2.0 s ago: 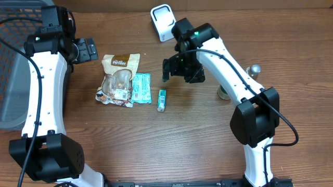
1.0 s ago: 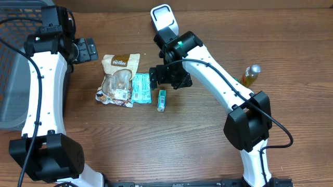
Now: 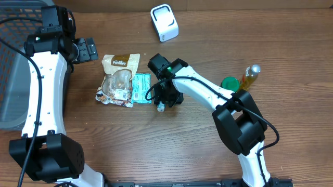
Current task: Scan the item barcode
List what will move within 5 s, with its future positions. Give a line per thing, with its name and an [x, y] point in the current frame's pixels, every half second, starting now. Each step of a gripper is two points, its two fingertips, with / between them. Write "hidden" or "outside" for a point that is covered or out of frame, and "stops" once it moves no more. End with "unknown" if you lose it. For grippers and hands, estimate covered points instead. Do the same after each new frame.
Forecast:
small teal tissue pack: [162, 100] [166, 100] [171, 98] [177, 93] stops
robot's right gripper: [159, 103]/[170, 103] [164, 101]/[168, 101] [171, 98]/[173, 98] [179, 92]/[181, 92] [173, 92]/[187, 93] [168, 89]/[188, 88] [164, 84]/[188, 84] [166, 83]/[189, 83] stops

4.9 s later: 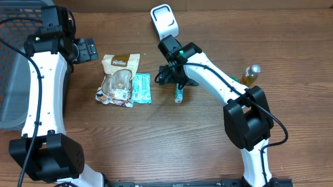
robot's right gripper: [166, 82]/[189, 82] [166, 82]/[189, 82] [166, 82]/[189, 82] [162, 76]/[186, 77] [167, 65]/[190, 66] [184, 63]/[205, 66] [187, 64]/[206, 67] [198, 75]/[206, 76] [201, 78]/[201, 78] [195, 84]/[195, 84] [189, 93]/[189, 93]

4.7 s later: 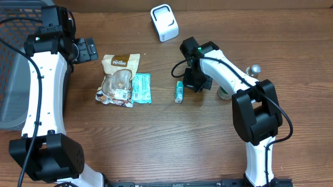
small teal tissue pack: [179, 92] [174, 92] [169, 92] [166, 92] [166, 92] [166, 92] [166, 92] [166, 93] [166, 94] [172, 93] [176, 89]
robot's right gripper: [195, 90]/[195, 90] [184, 94]/[184, 94] [174, 92]/[183, 95] [173, 89]/[181, 91] [166, 90]/[175, 91] [168, 90]/[176, 91] [169, 94]/[175, 95] [172, 94]/[172, 94] [174, 94]/[174, 94] [176, 93]/[176, 93] [180, 89]/[180, 89]

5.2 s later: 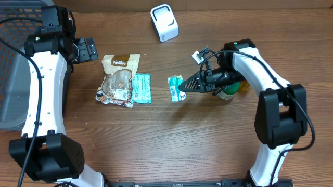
small teal tissue pack: [176, 88] [176, 88] [171, 91] [171, 91] [171, 91] [172, 94] [169, 96] [173, 92] [178, 87] [181, 84] hidden
robot's right gripper: [180, 88]/[180, 88] [180, 88]/[180, 88] [176, 91]/[176, 91] [175, 91]/[175, 91] [175, 91]/[175, 91] [176, 93]/[176, 93] [174, 95]/[174, 95] [172, 93]/[173, 93] [184, 83]/[184, 83] [185, 82]/[185, 82] [184, 79]/[184, 79]

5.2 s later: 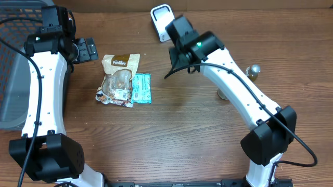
small teal tissue pack: hidden hidden hidden [164, 12] [166, 13] [169, 15] hidden hidden [184, 76] [184, 83] [186, 87]
robot's right gripper: [183, 56]/[183, 56] [176, 20]/[176, 20] [166, 13]/[166, 13] [164, 15]/[164, 15] [174, 13]/[174, 13] [171, 17]/[171, 17] [173, 15]/[173, 15] [188, 36]/[188, 36] [187, 75]/[188, 75] [189, 80]/[189, 80] [190, 88]/[190, 88]

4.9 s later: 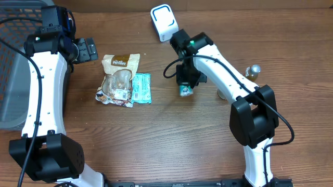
small teal tissue pack: [185, 87] [188, 88] [194, 86] [196, 83] [196, 83] [196, 83] [199, 83] [203, 82] stops
flat light-teal packet: [141, 88] [141, 88] [141, 88] [141, 88] [141, 88] [141, 88] [141, 88] [141, 88] [144, 89] [150, 89] [158, 90]
robot's right gripper: [190, 85]/[190, 85] [192, 88]/[192, 88] [198, 85]/[199, 85] [199, 82]/[200, 82] [202, 77]/[206, 78] [186, 76]/[189, 76] [191, 84]/[193, 84] [173, 70]/[178, 70] [140, 72]/[145, 72] [146, 80]/[149, 80] [169, 88]/[172, 87]

